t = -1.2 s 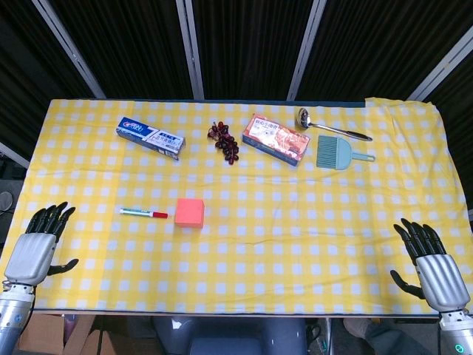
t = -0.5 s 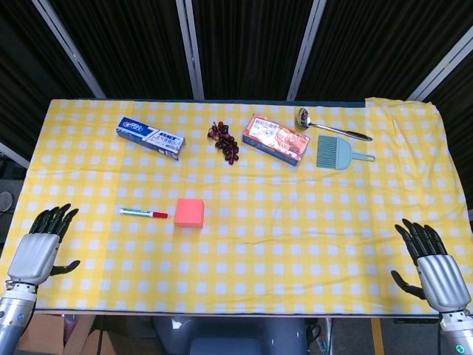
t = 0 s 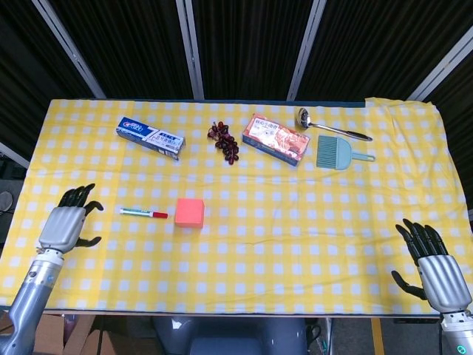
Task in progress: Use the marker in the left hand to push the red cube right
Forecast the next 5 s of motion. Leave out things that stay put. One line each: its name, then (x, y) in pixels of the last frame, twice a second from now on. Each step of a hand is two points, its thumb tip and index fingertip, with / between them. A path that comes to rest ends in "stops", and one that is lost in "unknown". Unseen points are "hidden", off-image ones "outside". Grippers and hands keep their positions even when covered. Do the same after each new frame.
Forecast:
marker with red cap: (144, 213) (144, 213) (144, 213) (144, 213) (146, 214) (150, 211) (162, 213) (183, 214) (200, 217) (210, 220) (219, 220)
red cube: (189, 213) (189, 213) (189, 213) (189, 213) (189, 213) (190, 213) (197, 214) (217, 218) (235, 222) (245, 224) (254, 225)
left hand: (101, 238)/(102, 209) (128, 220)/(129, 204) (135, 216)/(137, 205) (138, 215)/(139, 208) (140, 216)/(141, 210) (144, 213)/(144, 208) (157, 215)/(158, 209) (177, 216)/(178, 210) (193, 219)/(194, 213) (202, 221)/(204, 215) (212, 222)/(213, 216)

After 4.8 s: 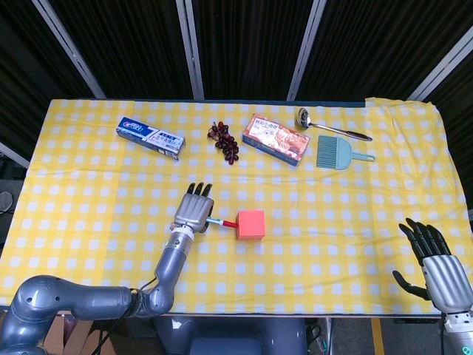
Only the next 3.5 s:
marker with red cap: (216, 220) (225, 220) (239, 223) (247, 223) (259, 224) (264, 222) (253, 220) (227, 214)
red cube: (251, 225) (260, 225) (274, 227) (283, 227) (294, 228) (300, 226) stops
left hand: (208, 222)/(209, 216) (217, 221)/(219, 215) (231, 224)/(232, 218) (238, 223)/(239, 218) (250, 225)/(251, 218) (254, 223)/(256, 217) (245, 221)/(246, 215) (220, 216)/(221, 209)

